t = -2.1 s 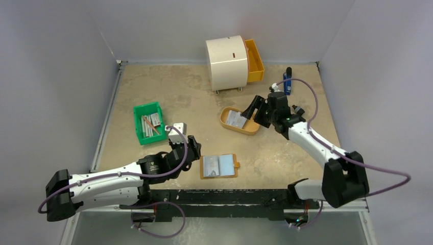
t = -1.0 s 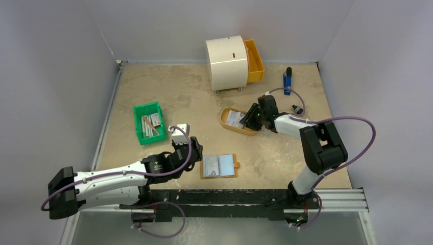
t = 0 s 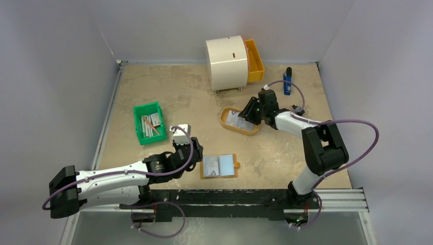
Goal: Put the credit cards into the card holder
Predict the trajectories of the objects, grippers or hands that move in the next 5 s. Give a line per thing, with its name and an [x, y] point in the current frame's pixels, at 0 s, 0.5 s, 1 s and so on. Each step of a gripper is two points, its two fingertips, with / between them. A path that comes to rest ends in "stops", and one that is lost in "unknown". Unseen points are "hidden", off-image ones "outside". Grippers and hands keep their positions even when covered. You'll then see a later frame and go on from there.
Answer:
robot's left gripper: [193, 147]/[202, 147] [194, 148]/[202, 148] [194, 147]/[202, 147] [194, 145]/[203, 145] [201, 130]/[209, 129] [215, 121]/[224, 121] [218, 120]/[226, 119] [223, 117]/[229, 116] [222, 119]/[228, 118] [220, 117]/[225, 116] [218, 118]/[222, 117]

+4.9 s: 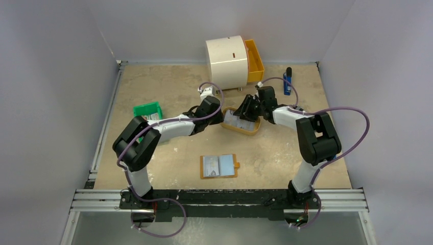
orange oval tray: [241, 121] [240, 121] [239, 120] [239, 121] [239, 122] [239, 124] [237, 124] [235, 123] [234, 124] [232, 125] [230, 127]
silver credit card: [236, 120] [236, 119] [235, 119] [235, 120] [235, 120] [234, 122] [232, 122] [230, 122] [229, 123] [227, 125] [226, 126]
pile of silver credit cards: [240, 121] [239, 121] [239, 120] [239, 121] [239, 122] [238, 124] [236, 124] [235, 123] [233, 123] [231, 125] [229, 126]
robot's left gripper: [218, 117]/[223, 116] [218, 120]/[222, 119] [219, 121]/[222, 120] [219, 120]/[222, 120] [219, 119]/[221, 119] [219, 119]/[220, 119] [216, 124]/[217, 123] [207, 121]/[215, 118] [209, 120]/[214, 119] [210, 123]/[211, 122] [209, 129]/[210, 128]
robot's right gripper: [235, 114]/[240, 117] [234, 115]/[238, 116] [230, 116]/[234, 117] [226, 118]/[229, 119] [230, 117]/[235, 119] [238, 122]/[244, 124] [237, 121]/[244, 124] [232, 120]/[240, 120] [233, 115]/[241, 115] [230, 113]/[237, 115] [222, 122]/[229, 123]

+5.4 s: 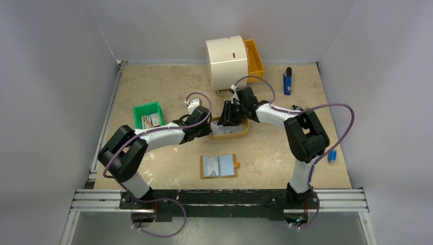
robot's left gripper: [209, 131]/[210, 130] [209, 132]/[209, 131] [209, 132]/[210, 132] [209, 132]/[210, 132] [208, 133]/[209, 133] [204, 127]/[211, 124] [209, 129]/[216, 127] [219, 128]/[221, 127] stops
robot's right gripper: [217, 124]/[222, 125] [212, 122]/[216, 123] [217, 129]/[220, 130] [222, 128]/[222, 128] [224, 129]/[224, 129] stops

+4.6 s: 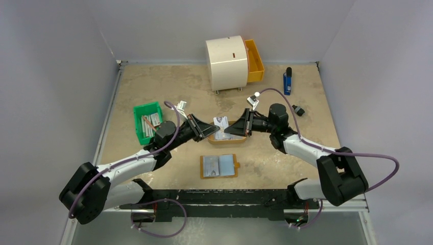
silver credit card: [222, 126] [221, 126] [222, 127] [222, 127] [222, 127] [223, 127] [228, 127] [236, 123] [239, 124] [242, 130] [239, 153]
robot's left gripper: [218, 128]/[219, 127] [218, 128]/[219, 128] [217, 129]/[218, 128] [218, 129]/[218, 129] [217, 128]/[218, 128] [215, 129]/[216, 129] [213, 129]/[214, 129] [212, 130]/[213, 129] [217, 130]/[218, 130] [206, 129]/[213, 127] [214, 157]/[223, 158]
robot's right gripper: [225, 130]/[225, 130] [226, 130]/[226, 131] [226, 130]/[226, 131] [227, 131]/[227, 132] [228, 130]/[228, 130] [228, 131]/[228, 131] [233, 130]/[233, 130] [241, 123]/[241, 123] [244, 128]/[244, 128] [246, 132]/[246, 132] [245, 157]/[245, 157]

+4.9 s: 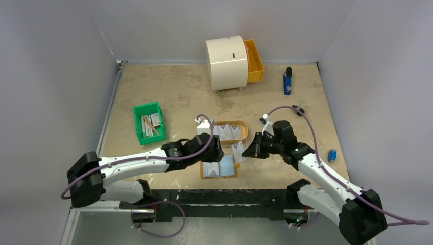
silver credit card: [237, 152] [244, 155] [245, 156] [245, 158] [243, 164] [242, 163] [241, 167] [238, 169] [233, 169] [222, 167] [219, 162]
robot's left gripper: [214, 152]/[223, 153] [220, 157]/[229, 160] [222, 162]/[231, 166] [227, 162]/[227, 162] [226, 162]/[227, 162] [226, 162]/[227, 162] [225, 162]/[226, 162] [223, 162]/[224, 163] [215, 158]/[218, 158] [206, 154]/[210, 155] [207, 158]/[210, 158]
robot's right gripper: [242, 154]/[242, 154] [248, 158]/[248, 158] [249, 159]/[249, 159] [250, 160]/[250, 160] [246, 166]/[246, 166] [245, 164]/[245, 164] [244, 169]/[244, 169] [241, 169]/[241, 169] [237, 167]/[237, 167] [226, 167]/[226, 167] [223, 162]/[223, 162]

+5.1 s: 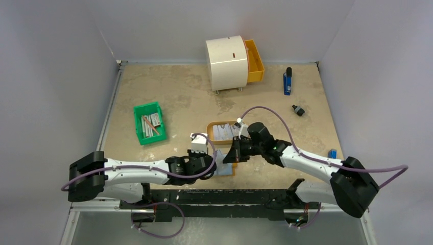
robot's left gripper: [205, 158]/[208, 158] [194, 158]/[197, 158] [191, 160]/[194, 159] [191, 164]/[193, 164] [195, 164]/[197, 163] [197, 164]/[199, 163] [198, 163]/[200, 163] stops
robot's right gripper: [223, 161]/[223, 161] [227, 168]/[227, 168] [225, 167]/[225, 167] [224, 168]/[224, 168] [222, 164]/[222, 164] [221, 163]/[221, 163] [220, 164]/[221, 165] [217, 165]/[221, 165] [214, 167]/[219, 168] [211, 165]/[216, 165] [217, 160]/[225, 160]

